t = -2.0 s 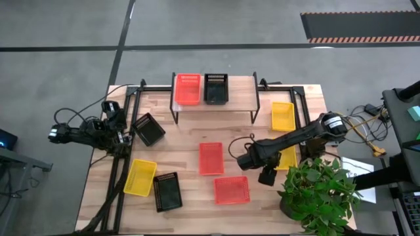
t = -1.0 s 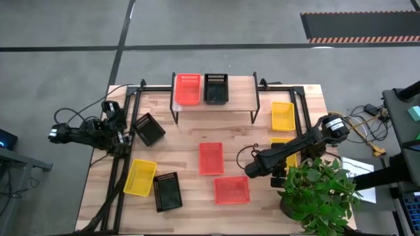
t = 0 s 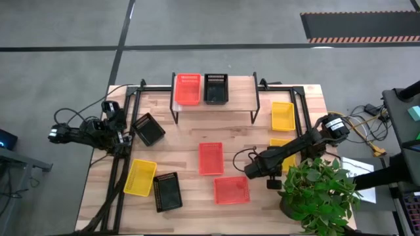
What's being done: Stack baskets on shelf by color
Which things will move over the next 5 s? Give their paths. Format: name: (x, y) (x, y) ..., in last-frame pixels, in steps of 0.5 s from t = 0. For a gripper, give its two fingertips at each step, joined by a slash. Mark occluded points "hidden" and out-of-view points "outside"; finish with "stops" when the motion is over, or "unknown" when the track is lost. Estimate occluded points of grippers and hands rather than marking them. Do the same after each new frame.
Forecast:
yellow plastic basket: (283, 155) (257, 151) (231, 147) (224, 129) (243, 90) (243, 90) stops
robot's right gripper: (277, 172)/(277, 172) (261, 177)/(261, 177) (231, 176)/(231, 176) (221, 140)/(221, 140) (236, 111)/(236, 111) (238, 106)/(238, 106) (236, 107)/(236, 107) (236, 106)/(236, 106) (236, 105)/(236, 105) (236, 105)/(237, 102) (236, 106)/(237, 101)

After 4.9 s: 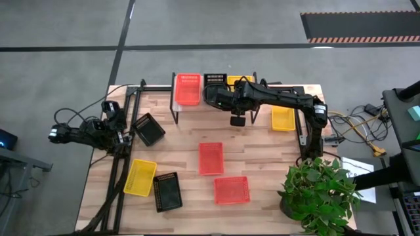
robot's left gripper: (123, 109)/(123, 110) (123, 109)/(123, 110) (124, 108)/(125, 108) (125, 107)/(125, 107) (125, 107)/(125, 107) (126, 112)/(126, 112) (137, 142)/(137, 143) (157, 136)/(157, 136) (177, 143)/(176, 143) (164, 146)/(164, 146) (158, 146)/(158, 147)
robot's right gripper: (236, 106)/(237, 101) (235, 104)/(235, 100) (226, 111)/(226, 108) (233, 109)/(233, 109) (236, 102)/(236, 102) (223, 116)/(223, 116) (205, 140)/(205, 140) (215, 146)/(215, 146) (221, 144)/(221, 144) stops

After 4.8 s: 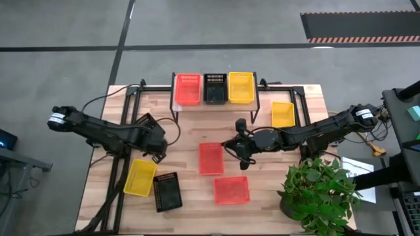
black plastic basket: (148, 129) (148, 129) (147, 128) (146, 126) (149, 128) (168, 122) (195, 98) (211, 84) (215, 83) stops
robot's left gripper: (158, 146)/(158, 147) (155, 140)/(159, 145) (158, 137)/(163, 142) (158, 138)/(161, 142) (152, 137)/(152, 137) (170, 143)/(170, 143) (193, 117)/(193, 117) (213, 101)/(213, 101) (213, 98)/(213, 98) stops

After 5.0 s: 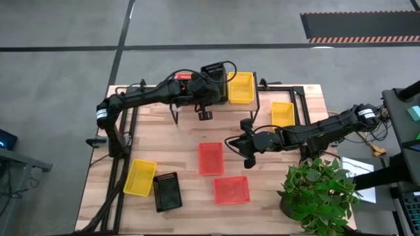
black plastic basket: (215, 81) (215, 84) (215, 87) (215, 90) stops
robot's left gripper: (214, 95)/(214, 95) (213, 96)/(213, 96) (213, 97)/(213, 97) (212, 95)/(213, 100) (212, 133)/(211, 139) (194, 157)/(193, 162) (180, 136)/(180, 141) (171, 129)/(171, 135) (168, 129)/(169, 135) (164, 127)/(165, 133) (158, 124)/(159, 130)
robot's right gripper: (228, 143)/(228, 143) (228, 143)/(228, 143) (228, 143)/(228, 143) (228, 143)/(228, 143) (228, 143)/(228, 143) (226, 143)/(226, 143) (215, 151)/(215, 151) (210, 159)/(210, 158) (205, 177)/(205, 169) (204, 176)/(205, 172) (200, 173)/(200, 173)

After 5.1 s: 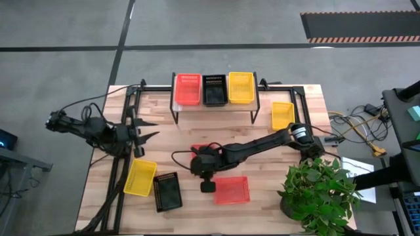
red plastic basket: (204, 160) (180, 147) (183, 109) (189, 84) (191, 81) (192, 82) (192, 82) (191, 84) (190, 87) stops
robot's left gripper: (156, 123)/(157, 129) (144, 118)/(146, 124) stops
robot's right gripper: (197, 173)/(197, 173) (179, 163)/(179, 163) (175, 123)/(175, 123) (181, 95)/(181, 95) (183, 93)/(183, 92) (183, 95)/(183, 95) (183, 95)/(183, 94) (183, 96)/(183, 95) (183, 98)/(184, 95) (186, 108)/(187, 102) (197, 150)/(197, 150)

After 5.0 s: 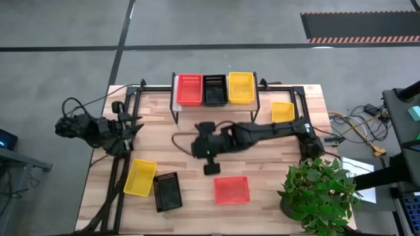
red plastic basket: (232, 190) (232, 190) (232, 190) (232, 190) (232, 190) (228, 182) (211, 139) (194, 97) (190, 80) (191, 77) (191, 76)
robot's left gripper: (143, 118)/(144, 124) (150, 123)/(151, 129) (152, 124)/(152, 130) (152, 124)/(152, 130) (152, 124)/(153, 130) (152, 124)/(153, 130) (152, 125)/(153, 130) (152, 125)/(153, 131) (153, 120)/(154, 125) stops
robot's right gripper: (197, 150)/(197, 150) (195, 173)/(195, 173) (201, 183)/(201, 183) (224, 182)/(223, 175) (231, 183)/(229, 176) (225, 178)/(225, 178) (205, 146)/(205, 146) (201, 91)/(201, 91) (203, 76)/(203, 76) (202, 74)/(202, 74) (202, 73)/(202, 73)

